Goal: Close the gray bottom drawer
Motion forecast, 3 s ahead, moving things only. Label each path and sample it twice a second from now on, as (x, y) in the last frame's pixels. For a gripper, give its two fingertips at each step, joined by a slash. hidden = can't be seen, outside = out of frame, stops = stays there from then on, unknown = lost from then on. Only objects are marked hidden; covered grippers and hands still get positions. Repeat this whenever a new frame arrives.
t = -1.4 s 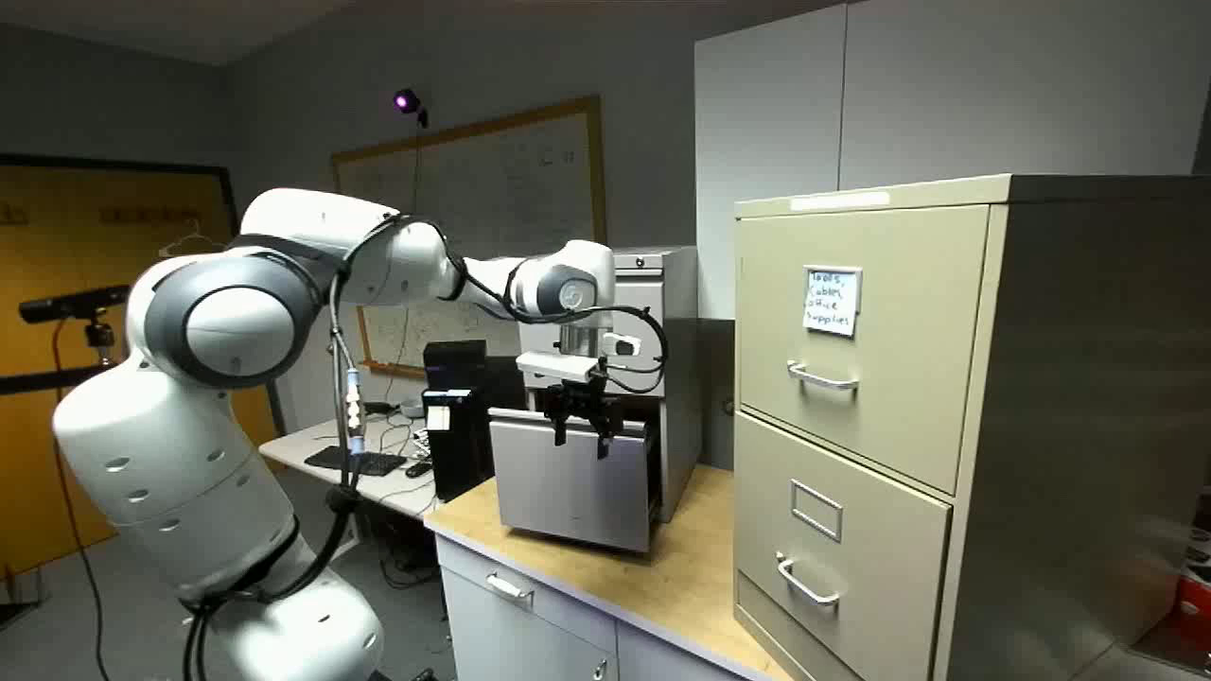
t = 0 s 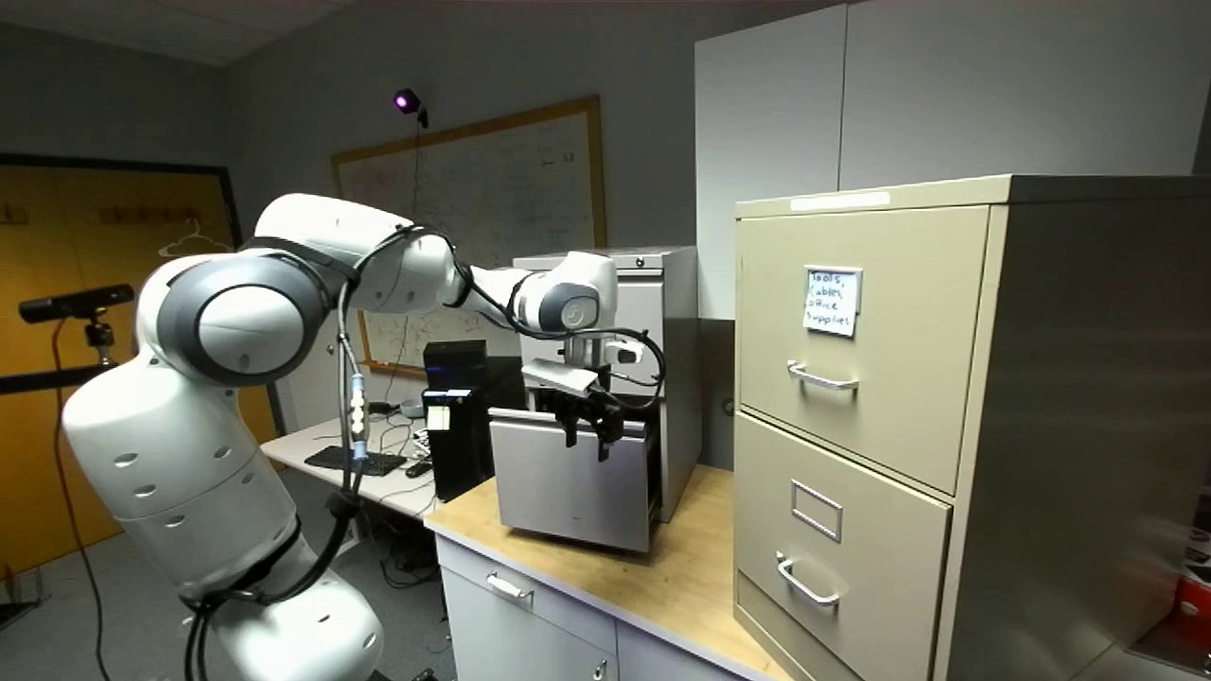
gray drawer: (575, 481) (575, 481) (575, 481) (577, 479) (581, 473) (587, 463) (594, 452)
gripper: (604, 459)/(573, 446) (595, 473)/(588, 466) (588, 466)/(588, 466) (574, 448)/(574, 448) (572, 424)/(572, 424) (580, 416)/(580, 416) (576, 402)/(576, 402)

